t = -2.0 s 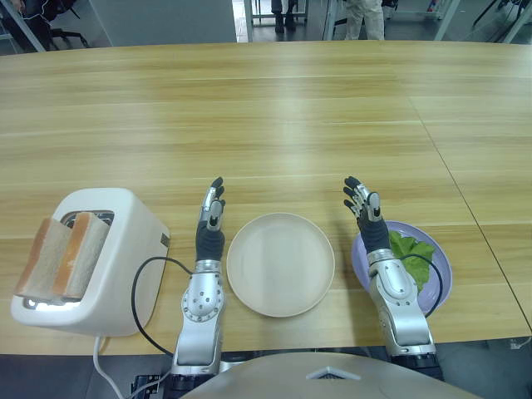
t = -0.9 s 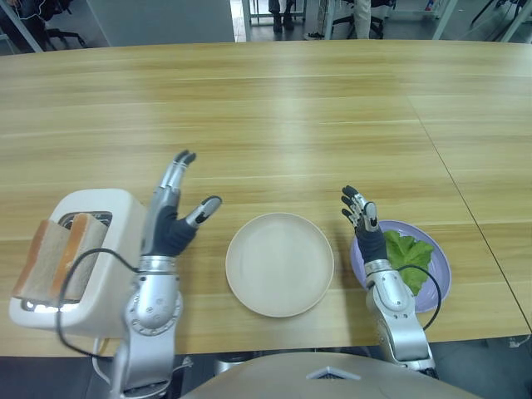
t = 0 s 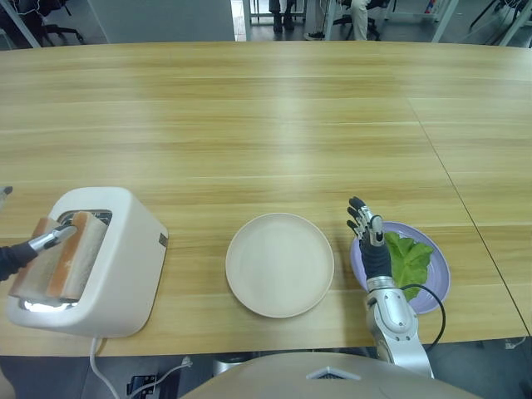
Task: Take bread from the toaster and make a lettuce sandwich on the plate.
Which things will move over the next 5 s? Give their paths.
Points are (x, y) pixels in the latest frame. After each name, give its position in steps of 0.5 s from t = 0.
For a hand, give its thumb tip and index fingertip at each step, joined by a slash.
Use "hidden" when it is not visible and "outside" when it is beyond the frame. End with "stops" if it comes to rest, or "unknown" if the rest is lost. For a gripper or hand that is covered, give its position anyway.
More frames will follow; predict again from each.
white bread slice: (40, 261) (39, 261) (39, 263) (39, 263) (30, 243) (13, 196) (10, 147) (176, 176) (258, 210) (270, 228) (282, 245)
left robot hand: (74, 229)/(10, 190) (54, 246)/(4, 213) (42, 262)/(11, 244) (43, 264)/(23, 245) (26, 239)/(8, 219) outside outside (144, 163)/(138, 155) (235, 197)/(229, 190) (249, 215)/(243, 209) (263, 233)/(257, 227)
right robot hand: (377, 219)/(353, 199) (381, 220)/(357, 200) (384, 220)/(360, 199) (384, 219)/(360, 199) (382, 219)/(359, 199) (381, 219)/(358, 199) (379, 217)/(356, 196) (380, 211)/(356, 190) (380, 201)/(352, 175) (379, 199)/(349, 174) (377, 197)/(346, 172)

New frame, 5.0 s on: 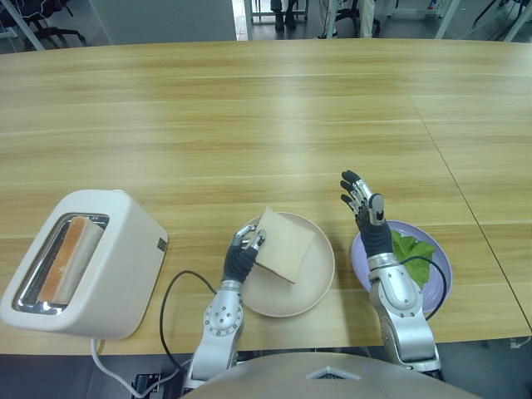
white bread slice: (282, 245) (288, 257) (288, 253) (271, 254) stops
beige plate: (279, 264) (279, 264) (279, 264) (264, 262) stops
left robot hand: (263, 233)/(257, 227) (271, 242)/(263, 237) (263, 236)/(252, 223) (250, 229)/(227, 204) (238, 219)/(222, 193) (238, 215)/(216, 183) (233, 219)/(205, 185) (224, 224)/(194, 193) (223, 225)/(193, 194) (224, 224)/(194, 192) (220, 225)/(190, 194)
right robot hand: (377, 197)/(346, 172) (377, 195)/(345, 170) (378, 195)/(345, 171) (378, 195)/(346, 172) (367, 203)/(352, 176) (377, 223)/(382, 187) (389, 239)/(403, 197) (379, 247)/(392, 210) (373, 260)/(383, 225) (386, 269)/(392, 226) (391, 267)/(394, 230)

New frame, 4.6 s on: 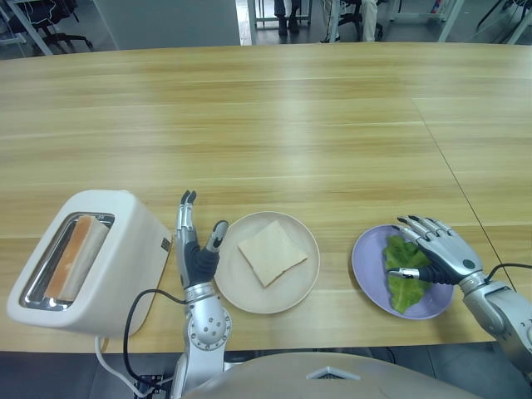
green lettuce leaf: (408, 271) (407, 270) (406, 270) (406, 269) (409, 268) (413, 267) (416, 264) (410, 250) (383, 231) (352, 231) (325, 230)
purple plate: (403, 272) (403, 271) (402, 271) (402, 270) (405, 269) (407, 268) (409, 266) (411, 261) stops
left robot hand: (224, 224)/(194, 192) (219, 225)/(189, 194) (214, 226)/(183, 196) (209, 227)/(177, 198) (205, 228)/(173, 198) (202, 228)/(168, 199) (199, 228)/(165, 199) (201, 226)/(167, 197) (207, 221)/(175, 191) (217, 214)/(187, 184) (221, 210)/(193, 179)
right robot hand: (388, 271)/(393, 226) (392, 267)/(394, 231) (395, 262)/(395, 236) (399, 258)/(396, 240) (402, 258)/(399, 241) (405, 257)/(402, 242) (407, 255)/(404, 241) (403, 244)/(399, 230) (386, 225)/(382, 211) (352, 227)/(348, 212) (325, 225)/(321, 211)

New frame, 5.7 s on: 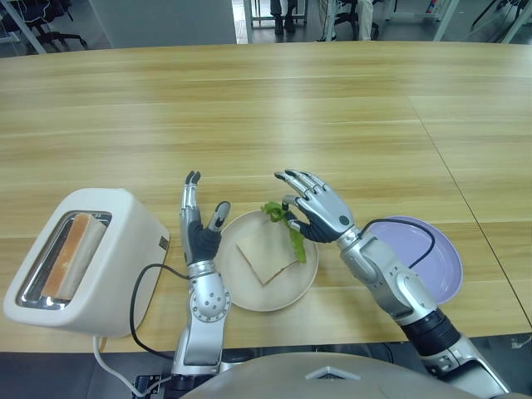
white bread slice: (70, 259) (70, 259) (70, 259) (70, 259) (70, 259) (70, 259) (70, 259) (70, 259) (70, 259) (56, 263) (56, 254)
green lettuce leaf: (288, 228) (283, 242) (281, 249) (280, 248) stops
left robot hand: (225, 204)/(199, 173) (226, 209)/(200, 179) (229, 210)/(203, 180) (234, 208)/(209, 177) (219, 204)/(205, 169) (180, 209)/(162, 170) (133, 219)/(96, 180) (86, 230)/(30, 190) (95, 255)/(48, 220) (51, 263)/(38, 244) (48, 247)/(39, 231)
right robot hand: (290, 222)/(285, 208) (282, 252)/(276, 237) (269, 273)/(265, 240) (277, 252)/(272, 206) (338, 213)/(314, 183) (373, 202)/(340, 181) (376, 210)/(347, 190) (379, 218)/(354, 199) stops

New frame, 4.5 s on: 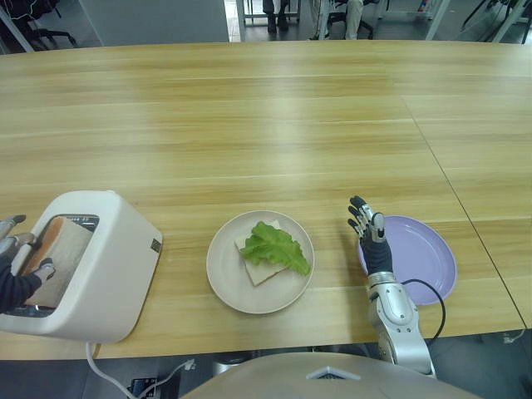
white bread slice: (56, 263) (56, 254) (45, 229) (65, 183) (121, 160) (211, 179) (257, 210) (272, 227) (269, 235) (270, 242) (274, 244)
left robot hand: (51, 263)/(38, 244) (48, 247)/(39, 231) (24, 206)/(17, 190) (26, 157)/(24, 144) (77, 132)/(80, 122) (179, 155)/(184, 146) (233, 189)/(237, 182) (253, 207)/(256, 200) (257, 211)/(261, 204) (260, 220)/(264, 212) (265, 221)/(270, 214)
right robot hand: (378, 216)/(354, 198) (377, 216)/(353, 199) (376, 216)/(352, 198) (375, 215)/(351, 197) (374, 212)/(351, 194) (378, 206)/(354, 187) (381, 200)/(358, 178) (379, 197)/(355, 174) (352, 209)/(340, 179) (306, 258)/(307, 206) (282, 298)/(276, 235)

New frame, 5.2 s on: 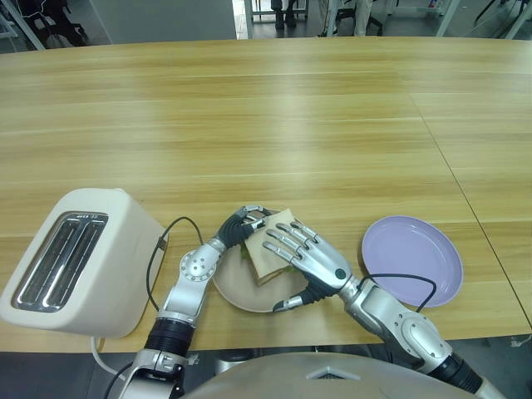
white bread slice: (271, 254) (271, 254) (271, 254) (271, 254) (271, 254) (271, 254) (271, 254) (271, 254) (271, 254) (272, 243) (273, 234)
white bread slice: (275, 244) (276, 245) (278, 246) (275, 245) (274, 244) (276, 245) (276, 245) (276, 245) (276, 245) (278, 235) (279, 227)
green lettuce leaf: (276, 247) (276, 247) (276, 247) (274, 249) (274, 249) (274, 249) (274, 249) (274, 249) (274, 249) (275, 239) (277, 231)
beige plate: (264, 262) (264, 262) (264, 262) (261, 260) (261, 260) (261, 260) (261, 260) (261, 260) (261, 260) (263, 249) (264, 239)
left robot hand: (266, 221)/(271, 214) (268, 222)/(270, 215) (275, 219)/(269, 200) (263, 192)/(254, 169) (241, 190)/(244, 148) (239, 230)/(241, 191) (252, 303)/(259, 293) (246, 325)/(252, 319) (251, 334)/(257, 327) (258, 315)/(264, 308) (263, 299)/(269, 293)
right robot hand: (274, 308)/(264, 244) (276, 313)/(266, 250) (278, 313)/(267, 251) (274, 314)/(265, 257) (283, 284)/(278, 233) (341, 235)/(313, 204) (309, 285)/(305, 281) (297, 307)/(292, 303) (293, 308)/(288, 305) (289, 290)/(284, 287) (286, 275)/(281, 272)

